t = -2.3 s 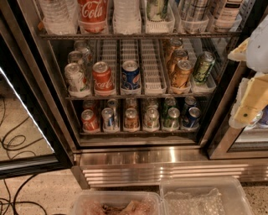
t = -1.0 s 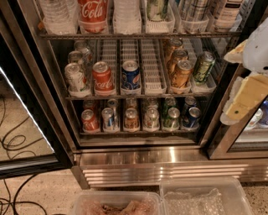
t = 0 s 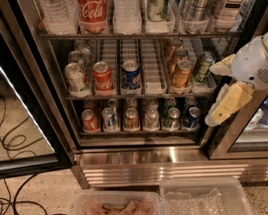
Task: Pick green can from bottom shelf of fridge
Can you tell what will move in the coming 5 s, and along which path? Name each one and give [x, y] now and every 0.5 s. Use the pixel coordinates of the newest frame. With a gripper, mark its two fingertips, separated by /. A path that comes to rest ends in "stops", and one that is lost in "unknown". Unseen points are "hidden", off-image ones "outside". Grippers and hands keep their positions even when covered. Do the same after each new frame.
white robot gripper with yellow fingers: [209, 122]/[211, 68] [194, 139]/[203, 89] [184, 147]/[195, 100] [175, 151]/[187, 108] [166, 155]/[179, 115] [154, 167]/[177, 138] [148, 174]/[179, 149] [145, 180]/[182, 157] [141, 189]/[181, 171] [141, 186]/[183, 170] [142, 181]/[185, 169]

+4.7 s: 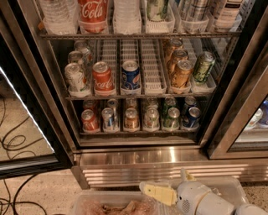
white robot gripper with yellow fingers: [142, 186]/[183, 170] [141, 177]/[184, 166] [138, 164]/[183, 157] [138, 163]/[184, 156] [122, 152]/[169, 147] [108, 141]/[154, 138] [111, 137]/[157, 137] [104, 140]/[153, 137] [91, 144]/[144, 136] [90, 141]/[142, 134] [94, 135]/[144, 130]

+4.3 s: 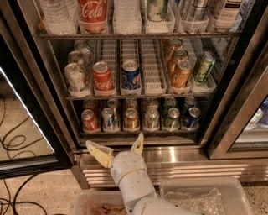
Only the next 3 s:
white robot gripper with yellow fingers: [88, 143]/[141, 135] [93, 137]/[144, 131] [97, 132]/[146, 128] [101, 127]/[149, 125] [103, 125]/[152, 124] [105, 126]/[149, 128] [106, 128]/[146, 133]

